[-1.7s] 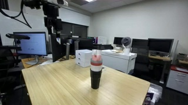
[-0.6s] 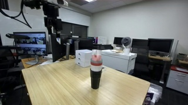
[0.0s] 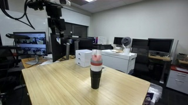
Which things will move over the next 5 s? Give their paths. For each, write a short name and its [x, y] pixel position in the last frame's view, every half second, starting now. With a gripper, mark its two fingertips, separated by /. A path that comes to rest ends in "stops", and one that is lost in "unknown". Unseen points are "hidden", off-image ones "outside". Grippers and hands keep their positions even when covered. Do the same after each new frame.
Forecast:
gripper: [62, 38]/[55, 35] [75, 37]/[68, 36] [90, 36]/[82, 36] [100, 39]/[91, 38] [103, 42]/[95, 41] [99, 47]/[91, 46] [96, 51]/[88, 49] [97, 50]/[89, 48] [97, 50]/[89, 50] [95, 52]/[89, 51] [94, 54]/[91, 53]

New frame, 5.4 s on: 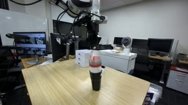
small white mug: [95, 55] [96, 55] [97, 53] [98, 52] [98, 50] [97, 46] [94, 46] [89, 50] [76, 59] [69, 66] [66, 73]
gripper: [93, 53]/[93, 53] [94, 52]/[93, 52] [99, 50]/[98, 50] [96, 51]/[96, 51] [96, 49]/[95, 49] [95, 44]/[95, 44] [92, 43]/[92, 43] [88, 48]/[87, 48] [76, 56]/[76, 56] [67, 63]/[67, 62] [65, 69]/[64, 69]

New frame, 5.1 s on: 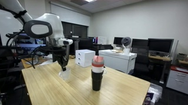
small white mug: [65, 74] [65, 77] [66, 80] [66, 82] stops
gripper: [64, 71]/[64, 70] [65, 76]/[64, 76] [69, 71]/[66, 69] [81, 39]/[73, 41] [94, 45]/[85, 46] [101, 54]/[91, 52] [101, 56]/[91, 54] [100, 53]/[91, 52] [97, 56]/[88, 54] [96, 57]/[88, 55] [94, 58]/[90, 57]

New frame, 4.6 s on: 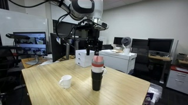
pink mug: [98, 61] [95, 62] [95, 62] [99, 59] [103, 51] [99, 41] [93, 38] [84, 48] [80, 58] [79, 67] [78, 72]
gripper: [96, 58]/[88, 55] [93, 58]/[92, 58] [93, 58]/[93, 57] [97, 55]/[96, 55] [101, 47]/[100, 47] [97, 37]/[97, 37] [91, 34]/[90, 34] [81, 44]/[81, 44] [79, 55]/[79, 55] [77, 65]/[76, 65] [75, 70]/[74, 70]

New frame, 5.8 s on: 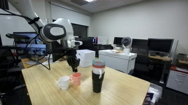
gripper: [76, 72]/[75, 72] [89, 42]/[84, 43] [101, 40]/[92, 42] [99, 51]/[91, 52] [98, 57]/[90, 56] [99, 61]/[94, 59] [98, 62]/[96, 61] [95, 62]/[95, 62] [94, 55]/[94, 55] [96, 54]/[93, 54] [99, 55]/[93, 55]

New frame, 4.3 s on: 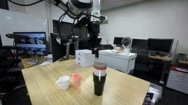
translucent teal cup: [100, 67] [100, 67] [100, 67] [101, 68] [101, 68] [101, 69] [104, 70] [105, 70] [105, 70] [104, 70] [103, 69]
red cup: [100, 71] [100, 71] [100, 71] [100, 71] [101, 72] [102, 73] [104, 73] stops
large white mug: [100, 74] [100, 74] [100, 74] [100, 74] [100, 75] [101, 76] [103, 77] stops
black tumbler: [99, 84] [99, 84] [99, 84] [99, 84] [100, 85] [102, 87] [103, 88] stops
gripper: [95, 54]/[94, 54] [98, 54]/[93, 54] [100, 57]/[93, 56] [98, 61]/[94, 60] [96, 62]/[96, 62] [97, 63]/[97, 63] [101, 63]/[98, 62] [104, 65]/[97, 62] [103, 67]/[98, 64] [101, 67]/[100, 66] [100, 66]/[100, 65]

